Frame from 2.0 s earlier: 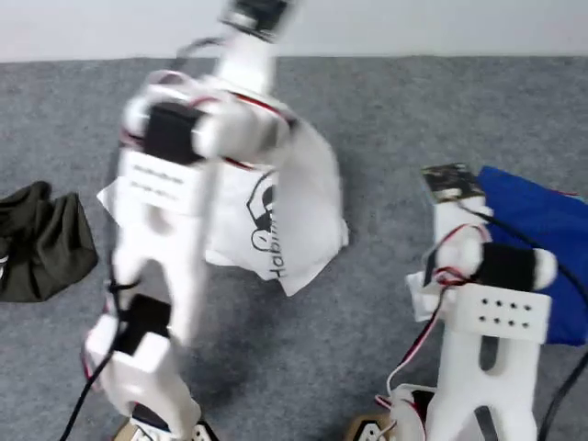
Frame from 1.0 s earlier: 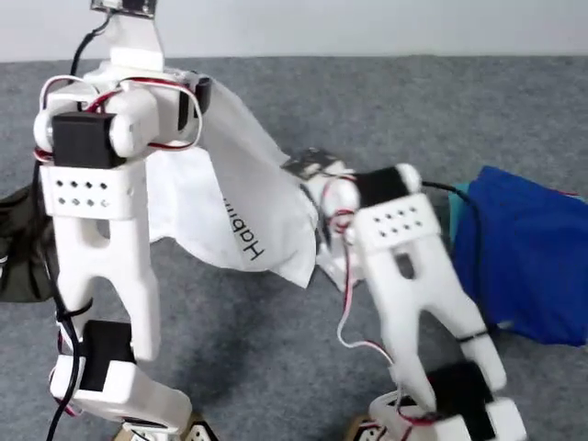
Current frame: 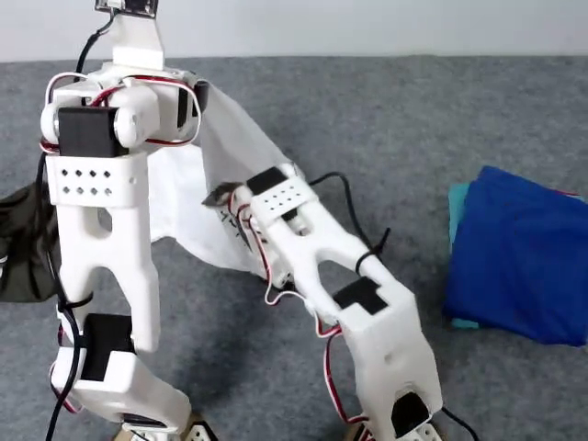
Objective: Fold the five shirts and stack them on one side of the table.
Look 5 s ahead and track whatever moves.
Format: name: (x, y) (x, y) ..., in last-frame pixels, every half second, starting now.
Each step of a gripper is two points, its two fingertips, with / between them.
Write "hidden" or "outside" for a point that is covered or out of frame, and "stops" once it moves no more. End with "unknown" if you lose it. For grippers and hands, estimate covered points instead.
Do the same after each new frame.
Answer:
white printed shirt: (216, 186) (211, 205) (219, 202) (224, 200) (224, 200) (224, 200) (225, 200) (232, 194) (250, 177) (262, 164) (245, 179)
left gripper: (200, 96)/(195, 98) (177, 90)/(149, 97) (143, 146)/(113, 152) (126, 196)/(94, 200) (140, 226)/(107, 228) (141, 218)/(116, 221) (145, 214)/(139, 214) (126, 188)/(120, 190) (70, 121)/(64, 124) (26, 68)/(20, 74) outside
right gripper: (285, 286)/(307, 266) (296, 287)/(302, 282) (331, 251)/(336, 247) (354, 227)/(359, 224) (354, 228)/(359, 224) (354, 228)/(359, 224) (353, 222)/(358, 218) (355, 189)/(360, 185) (402, 108)/(408, 105) (467, 44)/(477, 42) (543, 95)/(556, 90)

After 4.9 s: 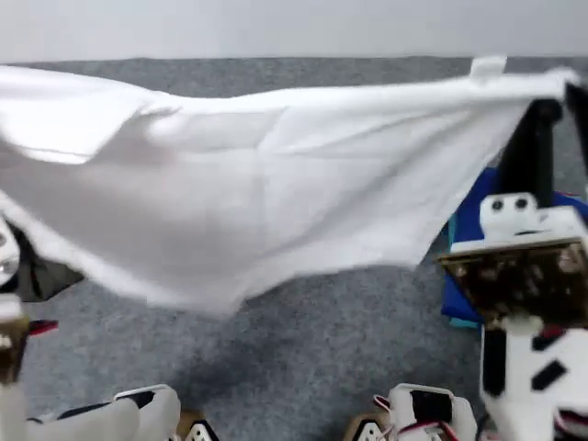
white printed shirt: (243, 175) (250, 196) (256, 217) (260, 218) (260, 226) (259, 247) (256, 263) (254, 273) stops
left gripper: outside outside (115, 107)/(110, 110) (130, 93)/(126, 96) (144, 118)/(139, 120) (149, 175)/(144, 175) (156, 254)/(150, 252) (162, 332)/(155, 327) (163, 343)/(148, 331) (149, 321)/(128, 308) (91, 310)/(70, 298)
right gripper: (553, 92)/(567, 87) (503, 105)/(514, 101) (452, 119)/(460, 116) (425, 103)/(432, 99) (413, 124)/(420, 120) (402, 184)/(409, 180) (399, 230)/(406, 226) (402, 263)/(410, 260) (402, 278)/(417, 273) (392, 282)/(414, 277) (334, 299)/(357, 288)

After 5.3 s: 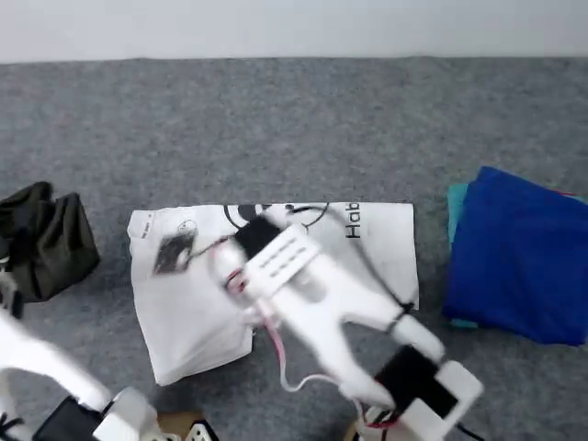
white printed shirt: (254, 274) (254, 274) (252, 275) (250, 279) (252, 277) (262, 268) (268, 263) (268, 263) (268, 263) (266, 265) (264, 267)
left gripper: (16, 314)/(2, 303) (5, 323)/(0, 331) (5, 323)/(0, 331) outside outside outside outside outside (12, 323)/(1, 325) stops
right gripper: (255, 320)/(276, 303) (191, 370)/(206, 345) (183, 370)/(194, 353) (169, 350)/(174, 343) (175, 321)/(181, 315) (196, 282)/(201, 276) (205, 254)/(212, 247) (192, 251)/(205, 239) (178, 257)/(196, 239) (176, 257)/(193, 240) (173, 258)/(191, 241)

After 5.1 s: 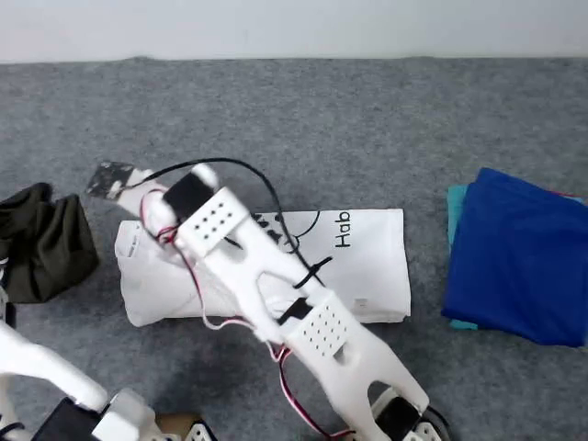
left gripper: (12, 323)/(1, 325) (12, 323)/(1, 325) (12, 323)/(1, 325) (12, 323)/(1, 325) (12, 323)/(1, 325) (46, 306)/(35, 308) (131, 263)/(120, 264) (208, 234)/(197, 233) (278, 214)/(269, 212) (129, 222)/(120, 223) (57, 251)/(48, 252)
right gripper: (173, 258)/(190, 241) (187, 265)/(202, 249) (183, 265)/(199, 249) (197, 276)/(212, 262) (233, 286)/(245, 277) (281, 269)/(293, 262) (374, 255)/(386, 252) (423, 264)/(434, 263) (443, 287)/(454, 287) (395, 272)/(418, 270) (375, 266)/(409, 265)

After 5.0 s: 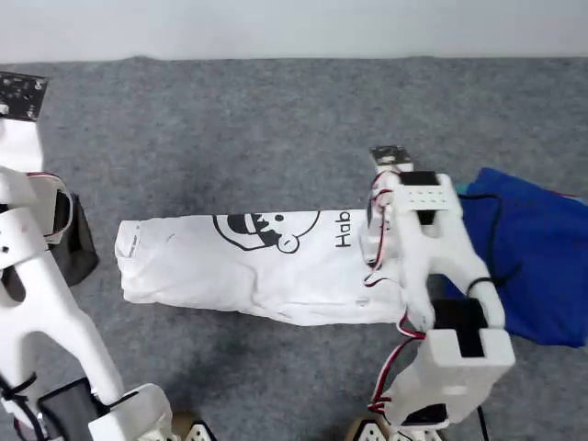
white printed shirt: (267, 265) (268, 264) (252, 263) (226, 262) (200, 261) (192, 259) (191, 261) (191, 263) (190, 265) (187, 266) (184, 266)
right gripper: (375, 266)/(409, 265) (373, 266)/(394, 264) (333, 263)/(342, 260) (255, 258)/(263, 254) (176, 254)/(183, 247) (123, 250)/(129, 243) (132, 247)/(141, 237) (155, 245)/(169, 232) (179, 243)/(197, 227) (171, 252)/(190, 234) (156, 265)/(175, 244)

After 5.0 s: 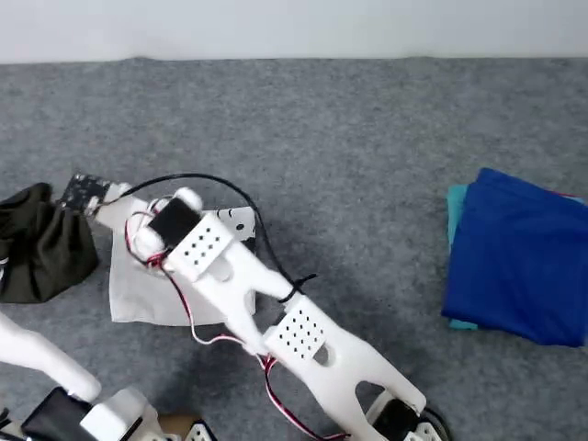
white printed shirt: (184, 266) (184, 266) (184, 266) (185, 269) (186, 270) (238, 261) (309, 247) (312, 238) stops
right gripper: (156, 265)/(175, 244) (228, 247)/(246, 232) (201, 241)/(230, 225) (206, 276)/(228, 270) (210, 289)/(227, 288) (271, 269)/(282, 269) (347, 241)/(358, 242) (348, 218)/(365, 216) (332, 186)/(361, 182) (316, 192)/(363, 199) (314, 227)/(375, 244)

